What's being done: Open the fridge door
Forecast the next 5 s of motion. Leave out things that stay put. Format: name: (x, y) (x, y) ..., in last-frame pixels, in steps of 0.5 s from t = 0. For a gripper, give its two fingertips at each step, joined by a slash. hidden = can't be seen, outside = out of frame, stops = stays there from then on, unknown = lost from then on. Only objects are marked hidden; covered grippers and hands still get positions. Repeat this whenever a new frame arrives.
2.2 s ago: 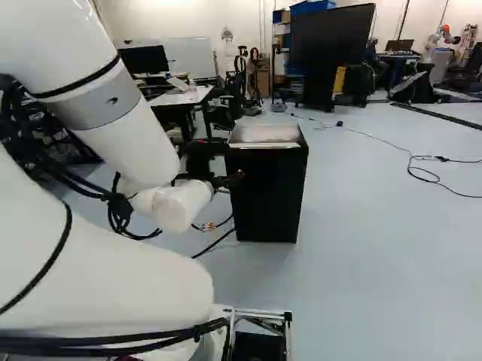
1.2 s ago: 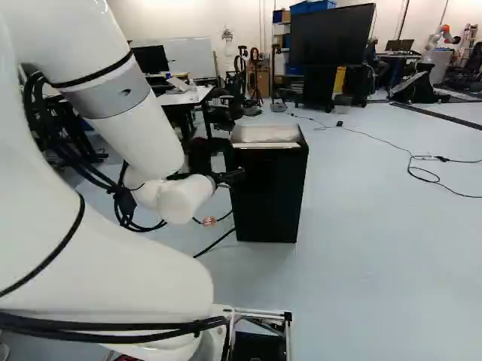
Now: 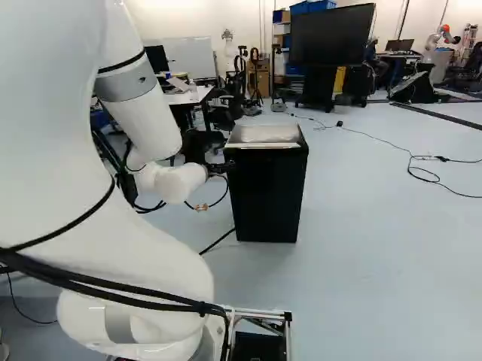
robot's right gripper: (201, 162)/(232, 163) (196, 161)/(226, 163) (194, 157)/(223, 162) (192, 154)/(220, 160) (191, 154)/(218, 162) (193, 158)/(217, 167) (195, 160)/(217, 171) (199, 157)/(217, 170) (204, 152)/(219, 168) (209, 148)/(223, 165) (215, 148)/(228, 165)

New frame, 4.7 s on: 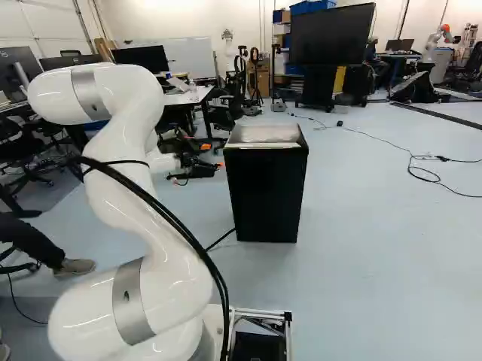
robot's right gripper: (211, 148)/(225, 164) (216, 148)/(229, 165) (216, 150)/(230, 163) (218, 150)/(232, 162) (219, 150)/(234, 162) (221, 150)/(235, 162) (223, 150)/(237, 163) (224, 150)/(238, 163) (223, 152)/(237, 165) (220, 155)/(235, 167) (218, 152)/(233, 165)

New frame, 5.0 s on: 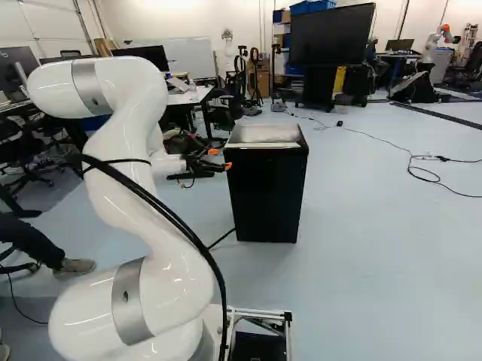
black mini fridge door: (267, 194) (267, 194) (267, 194) (267, 198) (267, 202) (268, 206) (271, 209) (279, 215) (284, 220) (286, 221) (288, 222)
robot's right gripper: (218, 152)/(233, 165) (219, 151)/(233, 164) (222, 150)/(236, 163) (227, 153)/(240, 167) (228, 161)/(241, 176) (232, 170)/(243, 187) (237, 180)/(246, 198) (244, 188)/(251, 209) (246, 189)/(253, 211) (255, 188)/(260, 211) (271, 187)/(272, 212)

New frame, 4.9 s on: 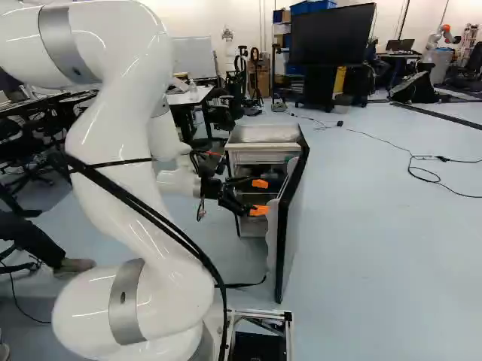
black mini fridge door: (288, 222) (291, 223) (296, 224) (306, 224) (315, 224) (319, 224) (316, 224) (309, 224) stops
robot's right gripper: (268, 187)/(270, 212) (284, 189)/(281, 215) (300, 194)/(291, 221) (316, 199)/(301, 227) (330, 204)/(310, 230) (342, 208)/(318, 233) (332, 208)/(311, 235) (317, 205)/(305, 234) (301, 202)/(298, 231) (284, 198)/(289, 224) (265, 192)/(278, 213)

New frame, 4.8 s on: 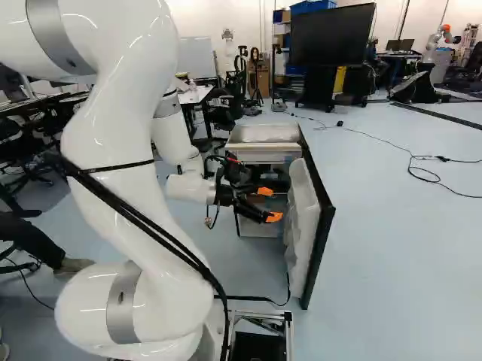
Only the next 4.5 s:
robot's right gripper: (272, 195)/(283, 218) (258, 189)/(273, 207) (258, 187)/(273, 206) (256, 184)/(273, 201) (252, 179)/(273, 195) (245, 173)/(269, 186) (234, 168)/(262, 178) (223, 167)/(254, 174) (215, 169)/(247, 173) (210, 171)/(243, 173)

